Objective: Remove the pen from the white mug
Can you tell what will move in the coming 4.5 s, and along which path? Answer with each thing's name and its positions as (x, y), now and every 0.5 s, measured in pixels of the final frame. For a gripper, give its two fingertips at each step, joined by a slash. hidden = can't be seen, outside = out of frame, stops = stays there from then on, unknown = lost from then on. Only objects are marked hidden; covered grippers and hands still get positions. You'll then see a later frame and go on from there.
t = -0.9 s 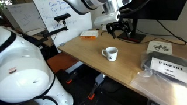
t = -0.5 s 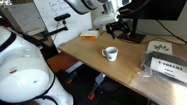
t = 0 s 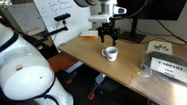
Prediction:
pen: hidden hidden hidden hidden hidden hidden hidden (107, 51) (101, 47) (95, 44)
gripper: (114, 45)/(103, 42) (116, 50)/(109, 47) (117, 52)/(111, 49) (116, 50)/(111, 48) (114, 50)/(108, 47) (111, 55)/(107, 52) (110, 54)/(109, 54) (110, 50)/(108, 49) (107, 39)/(106, 39) (98, 40)/(97, 40)

